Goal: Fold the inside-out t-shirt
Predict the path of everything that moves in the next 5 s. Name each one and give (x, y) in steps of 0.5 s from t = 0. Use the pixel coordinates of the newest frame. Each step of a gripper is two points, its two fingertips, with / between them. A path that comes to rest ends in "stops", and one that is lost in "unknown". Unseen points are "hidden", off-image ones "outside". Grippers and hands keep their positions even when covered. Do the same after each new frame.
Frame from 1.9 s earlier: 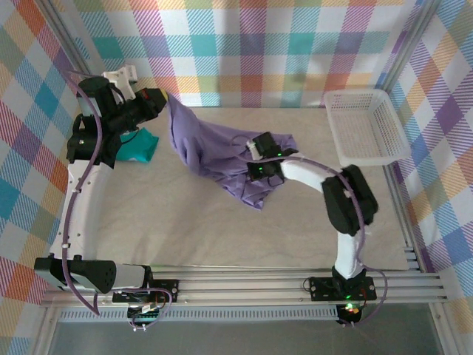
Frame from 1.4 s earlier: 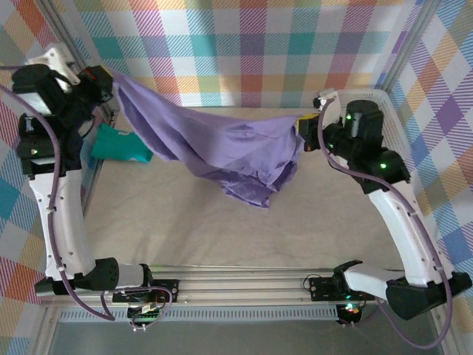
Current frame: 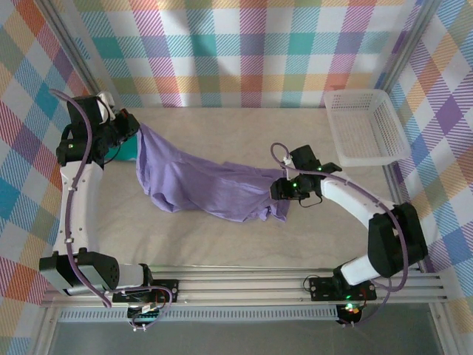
purple t-shirt: (207, 185) (207, 185) (215, 175) (219, 161) (222, 146) (240, 145) (196, 115) (208, 172) (230, 172) (233, 173) (230, 179)
robot's left gripper: (136, 122)/(136, 122) (137, 122)/(137, 121) (138, 121)/(138, 121) (46, 48)/(47, 48) (69, 68)/(69, 68) (103, 63)/(104, 63) (28, 60)/(28, 60) (4, 29)/(4, 28) (137, 56)/(138, 55) (153, 100)/(165, 94) (173, 157)/(184, 148)
robot's right gripper: (274, 194)/(285, 194) (277, 192)/(282, 192) (292, 161)/(292, 161) (349, 85)/(349, 85) (353, 98)/(354, 98) (337, 83)/(338, 83) (368, 97)/(368, 97) (378, 103)/(379, 102) (321, 78)/(322, 78) (299, 115)/(307, 117) (311, 200)/(324, 205)

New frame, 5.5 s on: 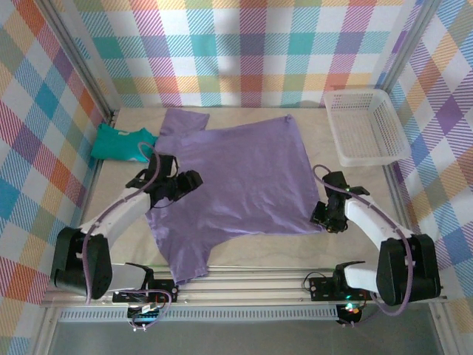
purple t-shirt: (228, 185) (228, 185) (228, 185) (228, 182) (229, 176) stops
robot's left gripper: (188, 189)/(200, 182) (183, 203)/(196, 196) (182, 201)/(194, 194) (182, 200)/(194, 193) (187, 182)/(199, 175) stops
robot's right gripper: (315, 222)/(326, 227) (322, 220)/(325, 221) (323, 217)/(328, 219) (320, 225)/(323, 226) (326, 209)/(328, 210) (326, 204)/(333, 207) (323, 216)/(330, 219) (322, 206)/(331, 211) (320, 211)/(330, 217) (325, 214)/(328, 217) (328, 206)/(328, 206)

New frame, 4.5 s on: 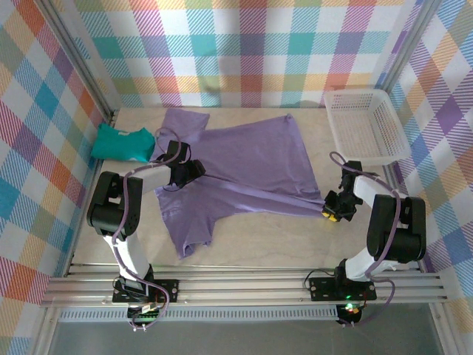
purple t-shirt: (229, 174) (229, 174) (229, 174) (229, 174) (229, 174) (229, 174) (229, 174) (229, 174) (226, 170) (217, 159) (208, 148)
robot's left gripper: (188, 178)/(200, 171) (187, 179)/(199, 171) (187, 179)/(199, 172) (187, 179)/(199, 172) (185, 177)/(198, 169) (160, 220)/(173, 211) (169, 252)/(180, 245) (172, 258)/(183, 253) (176, 255)/(179, 254) (168, 229)/(168, 229) (104, 131)/(104, 130)
robot's right gripper: (325, 214)/(328, 216) (328, 206)/(328, 206) (322, 210)/(330, 215) (322, 212)/(328, 216) (324, 208)/(325, 208) (323, 204)/(324, 204) (321, 201)/(322, 201) (321, 202)/(322, 202) (321, 202)/(321, 202) (326, 199)/(326, 199) (347, 133)/(347, 133)

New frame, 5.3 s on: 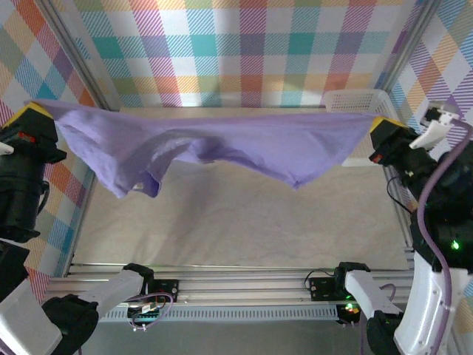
purple t-shirt: (203, 142) (231, 159) (218, 137) (210, 159) (230, 182) (234, 182) (231, 183) stops
robot's left gripper: (41, 101)/(41, 101) (118, 72)/(118, 72) (70, 62)/(70, 62) outside (115, 62)/(115, 62) (158, 90)/(169, 85) (172, 137)/(185, 129) (262, 217)/(273, 227) (297, 223)/(303, 237) (300, 226)/(300, 226) (294, 218)/(294, 218)
robot's right gripper: (377, 116)/(378, 116) (356, 102)/(356, 102) (377, 91)/(377, 91) (416, 120)/(417, 120) (360, 93)/(361, 93) (307, 106)/(314, 108) (312, 173)/(325, 176) (315, 218)/(323, 221) (321, 211)/(322, 211) (315, 198)/(316, 199) (314, 202)/(324, 207)

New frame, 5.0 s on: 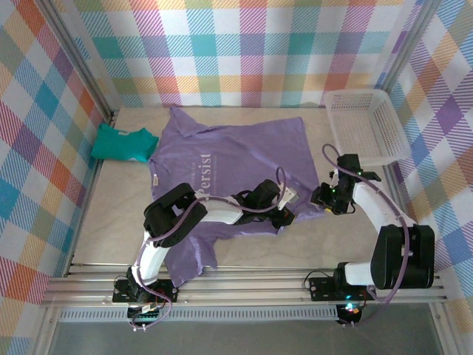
purple t-shirt: (230, 184) (230, 184) (230, 184) (230, 184) (230, 184) (230, 184) (230, 184) (230, 184) (231, 182) (231, 153) (227, 173)
robot's left gripper: (294, 218)/(294, 218) (294, 219)/(295, 219) (296, 221)/(296, 221) (297, 221)/(297, 222) (278, 214)/(286, 220) (183, 227)/(196, 224) (162, 270)/(176, 263) (171, 273)/(177, 270) (171, 250)/(171, 250) (132, 151)/(133, 151) (34, 100)/(34, 100)
robot's right gripper: (314, 202)/(324, 207) (306, 204)/(316, 209) (306, 203)/(313, 207) (313, 202)/(313, 202) (323, 199)/(324, 199) (320, 191)/(321, 191) (315, 188)/(316, 188) (314, 187)/(315, 187) (323, 187)/(323, 188) (341, 151)/(342, 151) (405, 128)/(406, 128)

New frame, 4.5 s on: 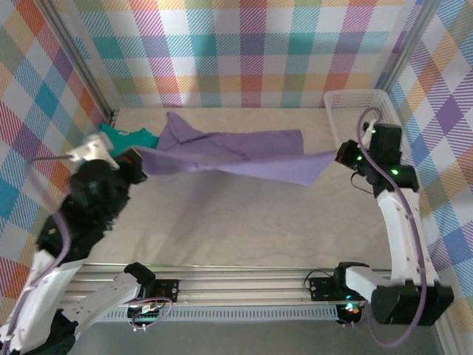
purple t-shirt: (231, 153) (227, 173) (222, 178) (212, 160) (216, 167) (235, 181) (243, 178) (241, 178) stops
robot's left gripper: (131, 150)/(131, 150) (35, 99)/(35, 99) (125, 58)/(125, 58) (81, 78)/(81, 78) (29, 77)/(29, 77) (148, 65)/(148, 65) (176, 103)/(188, 99) (170, 167)/(182, 159) (170, 204)/(184, 195) (169, 240)/(183, 233) (170, 262)/(182, 257)
robot's right gripper: (342, 150)/(343, 150) (405, 127)/(406, 128) (362, 95)/(363, 95) (394, 100)/(394, 100) (428, 112)/(429, 112) (360, 83)/(361, 83) (310, 99)/(318, 101) (313, 187)/(326, 191) (328, 218)/(337, 224) (330, 215)/(330, 215) (328, 212)/(328, 213)

